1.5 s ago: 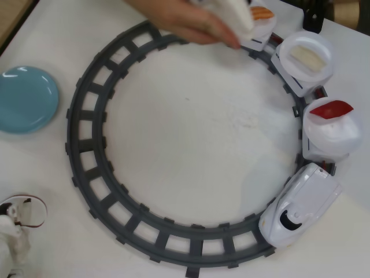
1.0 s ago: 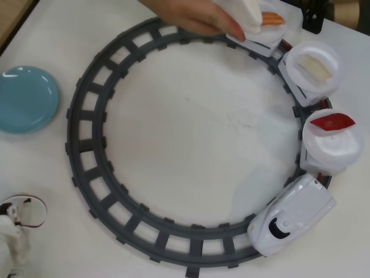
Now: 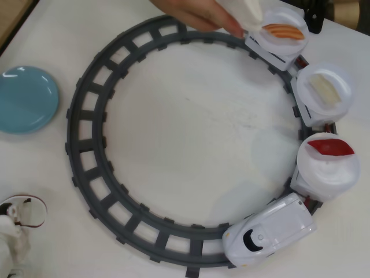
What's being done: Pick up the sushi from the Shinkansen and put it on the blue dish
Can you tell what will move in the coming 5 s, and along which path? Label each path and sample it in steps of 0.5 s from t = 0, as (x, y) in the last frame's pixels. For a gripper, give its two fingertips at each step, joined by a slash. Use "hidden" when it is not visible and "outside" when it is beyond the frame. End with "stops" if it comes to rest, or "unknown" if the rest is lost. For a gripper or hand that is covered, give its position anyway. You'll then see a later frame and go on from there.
red tuna sushi: (331, 147) (327, 159) (323, 171) (318, 182) (310, 194) (302, 205) (291, 214) (280, 222) (268, 229) (254, 235) (239, 238)
white squid sushi: (324, 90) (327, 101) (330, 113) (332, 125) (331, 138) (328, 150) (325, 163) (319, 175) (313, 185) (305, 196) (296, 206)
orange salmon sushi: (283, 32) (292, 40) (300, 48) (308, 57) (315, 67) (321, 78) (327, 90) (330, 103) (332, 115) (333, 127) (332, 140)
white Shinkansen toy locomotive: (269, 231) (256, 236) (243, 240) (229, 244) (214, 245) (198, 245) (183, 244) (170, 240) (156, 236) (144, 230) (132, 222)
train car with white plate: (326, 166) (320, 177) (315, 188) (308, 199) (299, 209) (288, 218) (277, 226) (264, 232) (251, 238) (238, 241) (223, 243)
train car with white plate: (323, 94) (326, 105) (329, 117) (331, 128) (331, 141) (329, 153) (326, 165) (321, 177) (315, 189) (307, 199) (298, 209)
train car with white plate: (278, 38) (287, 45) (295, 52) (303, 61) (311, 71) (317, 82) (323, 94) (327, 105) (331, 117) (332, 129) (331, 141)
white robot gripper: (23, 235)/(20, 226) (23, 235)/(20, 226) (23, 235)/(20, 226) (21, 235)/(18, 226) (14, 235)/(11, 226) (5, 217)/(3, 207) (27, 190)/(26, 180) (54, 176)/(54, 164) (84, 176)/(87, 162) (121, 193)/(130, 171) (155, 212)/(175, 180)

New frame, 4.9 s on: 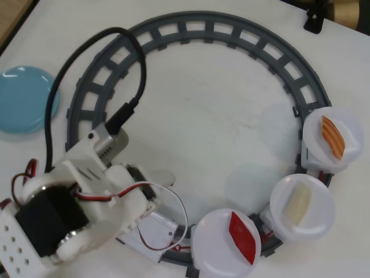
red tuna sushi: (242, 237) (227, 239) (212, 241) (197, 242) (181, 241) (165, 237) (157, 237) (147, 235) (154, 214) (126, 176) (82, 139)
white squid sushi: (298, 204) (287, 212) (276, 220) (264, 227) (250, 232) (236, 236) (222, 238) (212, 238) (199, 238) (184, 236) (170, 232)
orange salmon sushi: (332, 137) (329, 150) (326, 163) (321, 175) (315, 186) (307, 197) (298, 207) (291, 213) (281, 220) (268, 226) (254, 232)
white Shinkansen toy locomotive: (134, 224) (123, 215) (111, 205) (102, 194) (95, 182) (88, 170) (84, 158) (82, 149) (80, 137) (80, 125) (81, 113)
train car with white plate: (226, 243) (210, 243) (195, 244) (179, 242) (164, 239) (150, 233) (137, 226) (128, 220) (119, 212) (109, 202) (100, 191)
train car with white plate: (300, 207) (289, 216) (278, 225) (267, 231) (254, 237) (240, 241) (225, 243) (215, 244) (202, 244) (187, 242) (171, 239)
train car with white plate: (332, 139) (329, 151) (327, 164) (322, 176) (316, 188) (309, 199) (300, 209) (293, 215) (283, 222) (271, 229) (258, 235)
white robot gripper: (153, 210)/(173, 177) (165, 221)/(181, 189) (176, 233)/(189, 201) (181, 241)/(192, 207) (181, 246)/(191, 207) (170, 243)/(177, 206) (162, 240)/(157, 224) (152, 234)/(142, 228) (159, 213)/(149, 208) (126, 177)/(122, 169) (69, 140)/(74, 129)

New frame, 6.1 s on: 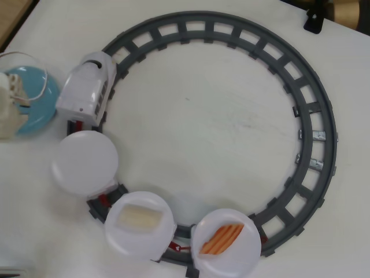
white squid sushi: (140, 218) (128, 209) (117, 199) (108, 189) (99, 177) (92, 164) (88, 152) (84, 139) (80, 127) (72, 116) (35, 104)
orange salmon sushi: (222, 239) (206, 240) (190, 239) (176, 235) (161, 230) (147, 223) (135, 215) (123, 206) (112, 195) (102, 184) (95, 172)
white Shinkansen toy locomotive: (87, 89) (93, 78) (99, 68) (106, 59) (114, 50) (124, 43) (134, 37) (145, 31) (157, 25) (169, 21) (182, 18)
train car with white plate: (85, 164) (82, 151) (79, 138) (79, 125) (79, 111) (80, 98) (84, 86) (90, 76) (97, 65) (105, 56) (114, 47)
train car with white plate: (140, 226) (128, 218) (116, 209) (106, 198) (97, 186) (91, 174) (86, 163) (82, 150) (79, 136) (79, 121) (79, 107)
train car with white plate: (226, 243) (210, 244) (194, 244) (179, 242) (164, 237) (150, 231) (137, 224) (125, 216) (113, 205) (103, 194) (95, 182)
white robot gripper: (13, 118)/(16, 105) (50, 139)/(55, 124) (94, 159)/(102, 141) (96, 169)/(102, 144) (101, 174)/(97, 151) (102, 171)/(89, 149) (99, 161)/(84, 138) (86, 148)/(80, 126) (83, 134)/(77, 119) (74, 123)/(69, 108) (39, 110)/(30, 98)

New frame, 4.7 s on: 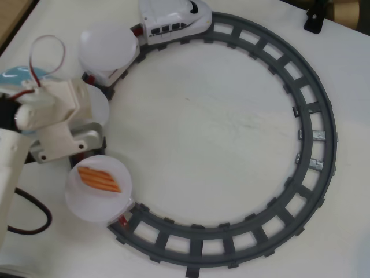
white squid sushi: (68, 111) (13, 100) (14, 94) (17, 93) (20, 92) (23, 92) stops
orange salmon sushi: (99, 180) (92, 166) (86, 153) (84, 140) (82, 127) (80, 114) (82, 101) (85, 88) (88, 76) (94, 65) (101, 54)
white Shinkansen toy locomotive: (174, 20) (187, 17) (201, 16) (212, 18) (224, 20) (236, 21) (247, 26) (257, 30) (268, 35) (277, 42) (287, 49)
train car with white plate: (109, 52) (118, 44) (128, 35) (139, 30) (150, 24) (160, 19) (172, 16) (185, 13) (197, 12) (209, 12) (222, 13)
train car with white plate: (79, 115) (80, 102) (83, 90) (90, 80) (96, 69) (102, 58) (112, 50) (121, 42) (131, 34) (142, 28) (153, 22)
train car with white plate: (99, 189) (91, 177) (85, 164) (82, 151) (80, 137) (77, 124) (79, 111) (81, 99) (85, 87) (90, 77) (97, 66)
white robot gripper: (71, 118)/(65, 104) (18, 105)/(7, 94) (20, 98)/(8, 89) outside outside outside outside outside (9, 175)/(8, 165) (16, 207)/(15, 197) (22, 234)/(20, 224)

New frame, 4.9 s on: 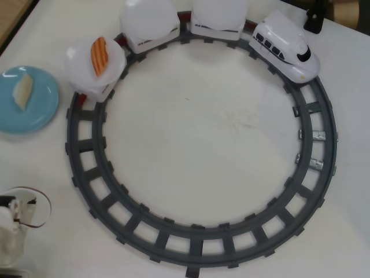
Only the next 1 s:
orange salmon sushi: (99, 56) (107, 47) (116, 37)
white Shinkansen toy locomotive: (285, 47) (293, 56) (301, 65)
train car with white plate: (219, 13) (232, 16) (244, 20)
train car with white plate: (150, 23) (162, 19) (174, 14)
train car with white plate: (95, 68) (104, 58) (113, 48)
white robot gripper: (22, 233)/(20, 224) (24, 237)/(22, 228) (27, 240)/(24, 232)

